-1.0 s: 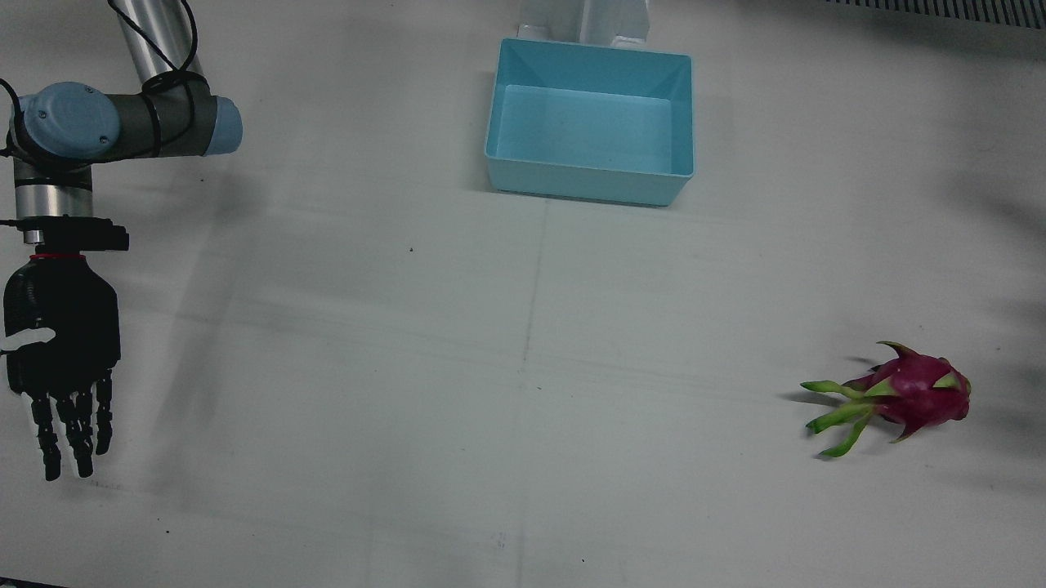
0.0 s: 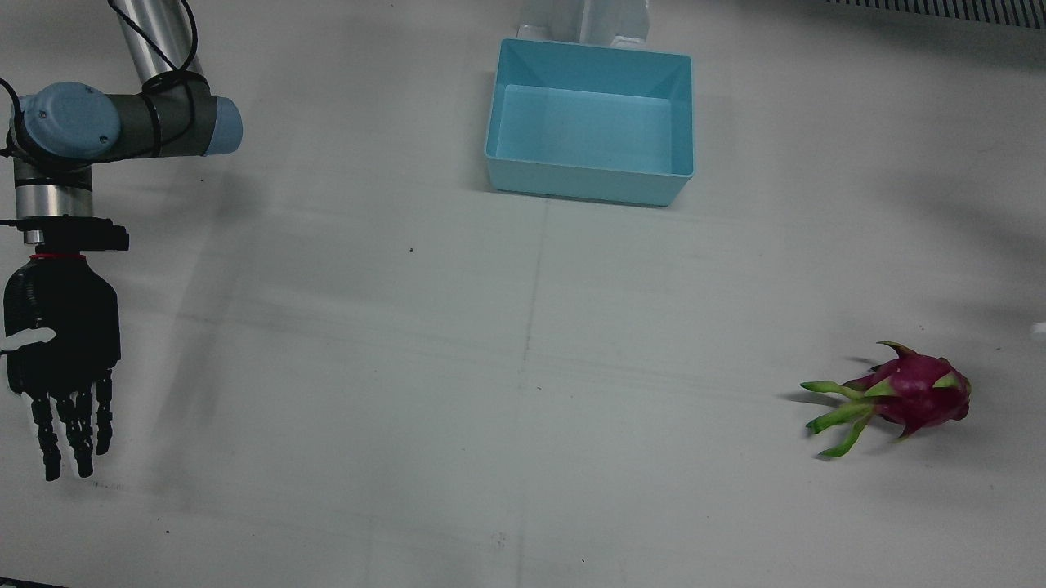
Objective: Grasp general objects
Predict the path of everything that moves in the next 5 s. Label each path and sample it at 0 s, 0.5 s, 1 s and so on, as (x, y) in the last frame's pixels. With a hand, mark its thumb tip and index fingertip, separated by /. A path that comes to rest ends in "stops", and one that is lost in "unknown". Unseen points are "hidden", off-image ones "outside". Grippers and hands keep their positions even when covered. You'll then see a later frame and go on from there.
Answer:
pink dragon fruit with green leaves: (905, 394) (905, 394) (905, 394) (906, 394) (906, 394) (907, 394) (926, 395) (941, 397) (934, 395) (928, 387) (921, 377)
right white robot hand: outside outside outside (928, 317)/(905, 385) (885, 326)/(856, 392) (842, 336)/(808, 400) (859, 343)/(824, 408) (894, 355)/(859, 422) (934, 359)/(894, 427) (922, 351)/(878, 416) (902, 341)/(854, 403)

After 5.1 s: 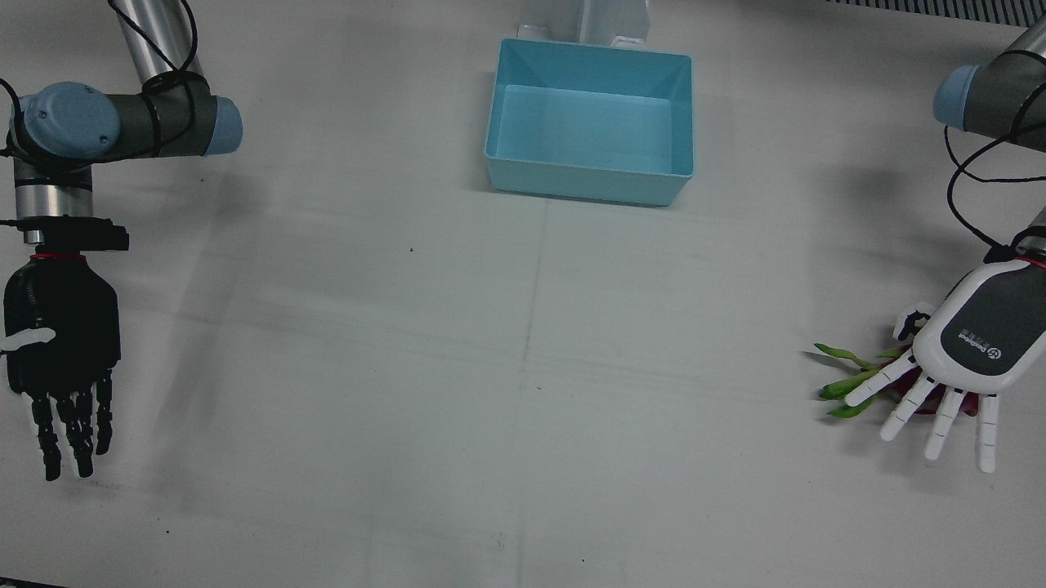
pink dragon fruit with green leaves: (920, 376) (920, 379) (922, 385) (918, 364) (915, 341) (874, 303) (820, 259) (765, 210) (710, 156) (657, 105) (652, 110)
right white robot hand: (899, 340)/(850, 400) (904, 348)/(852, 410) (915, 356)/(856, 404) (910, 335)/(863, 373) (904, 313)/(869, 342) (863, 273)/(836, 303) (809, 226)/(789, 262) (753, 177)/(737, 215) (695, 126)/(681, 160) (641, 75)/(626, 107) (652, 49)/(591, 87)

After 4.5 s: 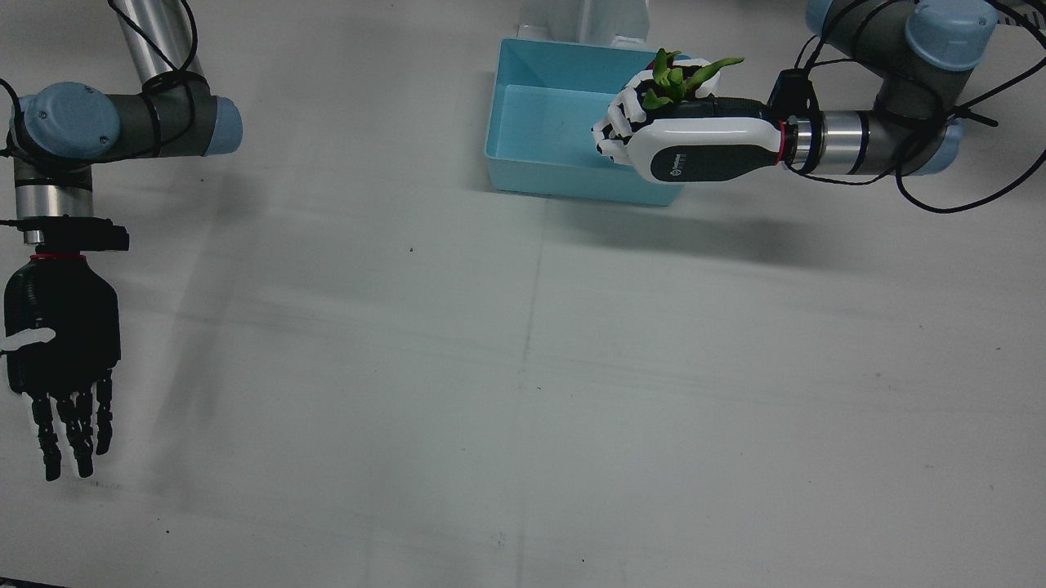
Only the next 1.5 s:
right white robot hand: (641, 77)/(628, 108) (651, 50)/(593, 88) (661, 24)/(558, 69) (670, 2)/(528, 52)

